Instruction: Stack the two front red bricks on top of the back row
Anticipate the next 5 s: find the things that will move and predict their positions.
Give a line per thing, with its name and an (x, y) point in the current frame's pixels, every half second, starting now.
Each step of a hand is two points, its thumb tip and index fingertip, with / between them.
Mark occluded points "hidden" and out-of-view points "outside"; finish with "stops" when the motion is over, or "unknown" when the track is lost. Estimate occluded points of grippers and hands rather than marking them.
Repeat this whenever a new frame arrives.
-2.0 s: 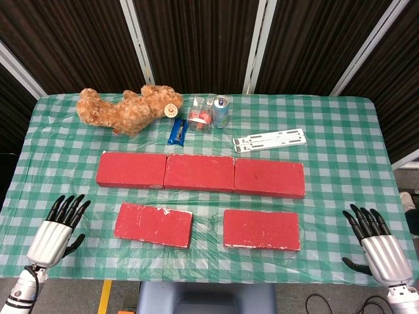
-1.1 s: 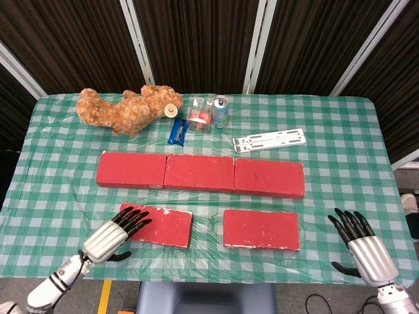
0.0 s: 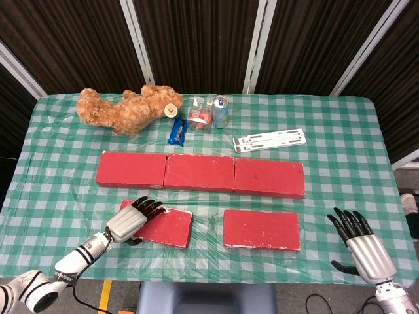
chipped red brick: (155, 224) (155, 223) (152, 223) (149, 221) (156, 188) (164, 162) (165, 165) stops
left robot hand: (141, 240)/(165, 209) (139, 239)/(163, 208) (137, 239)/(160, 207) (134, 239)/(156, 204) (140, 206)/(160, 170) (154, 179)/(170, 144) (154, 183)/(171, 147) (152, 183)/(169, 149) (152, 184)/(168, 150) (153, 185)/(170, 154) (141, 194)/(161, 162)
right robot hand: (332, 262)/(328, 215) (331, 262)/(327, 215) (331, 261)/(328, 215) (332, 264)/(328, 217) (335, 260)/(332, 213) (338, 253)/(337, 206) (337, 253)/(337, 205) (337, 253)/(337, 205) (338, 252)/(338, 205) (338, 252)/(338, 205) (325, 255)/(323, 208)

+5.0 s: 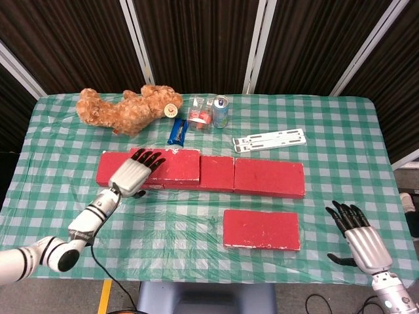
chipped red brick: (261, 230) (261, 230) (261, 230) (261, 230) (261, 229) (261, 210) (259, 166) (255, 159) (249, 162) (243, 166) (241, 169)
left robot hand: (145, 192)/(165, 159) (90, 234)/(100, 198) (86, 242)/(95, 206) (87, 244)/(95, 208) (87, 244)/(96, 208) (86, 243)/(94, 207) (85, 239)/(93, 203) stops
right robot hand: (328, 254)/(326, 208) (286, 259)/(276, 213) (268, 255)/(259, 211) (265, 251)/(258, 208) (266, 249)/(259, 208) (268, 231)/(261, 189) (266, 186)/(257, 144) (259, 177)/(252, 139) (252, 181)/(247, 143) (247, 185)/(243, 147) (245, 187)/(240, 150)

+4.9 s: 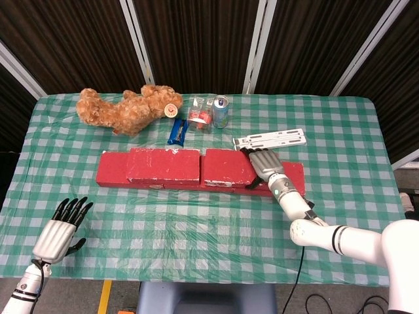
chipped red brick: (241, 169) (238, 170) (238, 170) (239, 171) (239, 172) (241, 172) (241, 172) (240, 172) (235, 172) stops
right robot hand: (245, 187)/(240, 150) (244, 188)/(238, 151) (243, 189)/(237, 150) (243, 190)/(238, 151) (247, 189)/(244, 150) (274, 185)/(272, 144) (304, 198)/(301, 162) (283, 206)/(278, 172) (280, 205)/(275, 170) (276, 215)/(268, 177) (259, 231)/(247, 193)

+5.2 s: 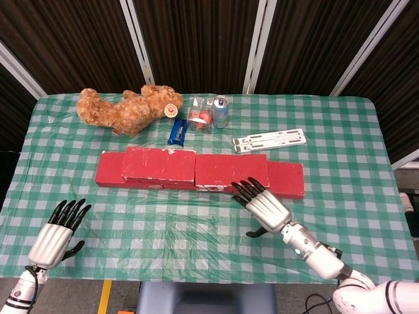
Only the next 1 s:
right robot hand: (246, 234)/(233, 197) (228, 224)/(217, 190) (223, 220)/(212, 186)

